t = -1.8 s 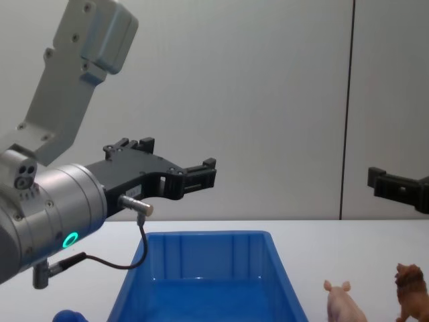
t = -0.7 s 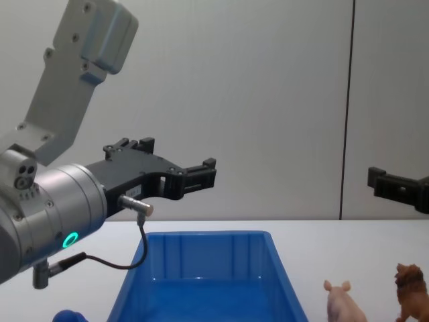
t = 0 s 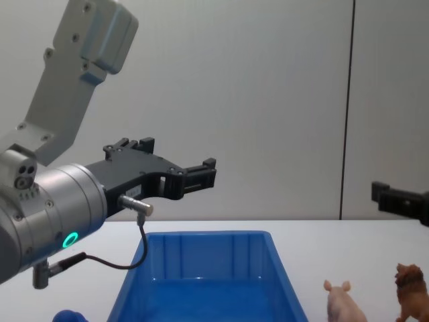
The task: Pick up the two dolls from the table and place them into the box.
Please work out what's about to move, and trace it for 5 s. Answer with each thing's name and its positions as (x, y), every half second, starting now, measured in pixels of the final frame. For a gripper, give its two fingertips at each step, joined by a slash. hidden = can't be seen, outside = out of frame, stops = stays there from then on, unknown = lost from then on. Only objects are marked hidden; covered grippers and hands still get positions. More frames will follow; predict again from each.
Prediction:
brown toy lion: (416, 301) (416, 301) (416, 301) (416, 301) (413, 300) (407, 275) (371, 226) (305, 194) (229, 231) (188, 283) (187, 283)
right gripper: (377, 191)/(428, 179) (396, 239)/(428, 225) (411, 280)/(428, 264) (408, 304)/(428, 287) (406, 315)/(428, 302) (403, 291)/(427, 282) (367, 241)/(393, 232) (301, 209)/(328, 202) (234, 220)/(267, 211) (218, 233)/(263, 222) (262, 239)/(314, 226)

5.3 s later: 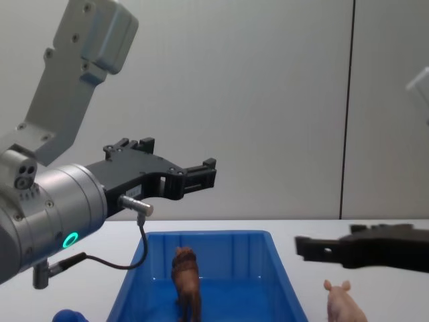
pink toy pig: (345, 311) (345, 311) (345, 311) (342, 307) (341, 284) (308, 227) (268, 238) (235, 295) (229, 307) stops
left gripper: (149, 144)/(210, 166) (149, 144)/(210, 166) (149, 144)/(210, 166) (149, 144)/(210, 166) (149, 144)/(210, 166) (149, 144)/(210, 166) (149, 144)/(210, 166) (149, 144)/(210, 166) (149, 144)/(210, 166) (135, 150)/(198, 172) (100, 183)/(163, 207)
right gripper: (300, 246)/(355, 232) (333, 288)/(390, 273) (332, 321)/(385, 311) (336, 321)/(372, 314) (337, 301)/(368, 294) (304, 242)/(334, 235) (266, 223)/(303, 214) (237, 231)/(285, 220) (268, 237)/(319, 224) (296, 243)/(348, 227) (304, 244)/(355, 228)

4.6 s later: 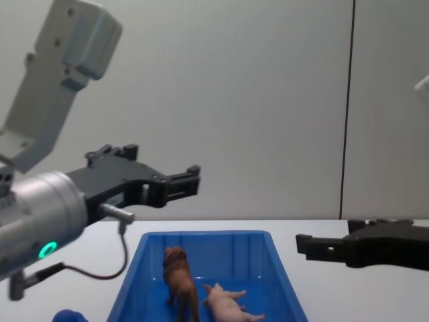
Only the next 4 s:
rounded blue toy: (70, 321) (70, 321) (70, 321) (70, 321) (70, 321) (75, 312) (102, 270) (129, 228) (145, 203)
left gripper: (132, 151)/(194, 174) (92, 191)/(155, 215) (52, 231)/(116, 256) (22, 269)/(86, 292) (31, 295)/(90, 309) (44, 307)/(99, 314) (76, 264)/(123, 275) (107, 220)/(148, 235) (125, 195)/(163, 211)
right gripper: (301, 243)/(353, 227) (305, 244)/(356, 228) (308, 244)/(360, 228) stops

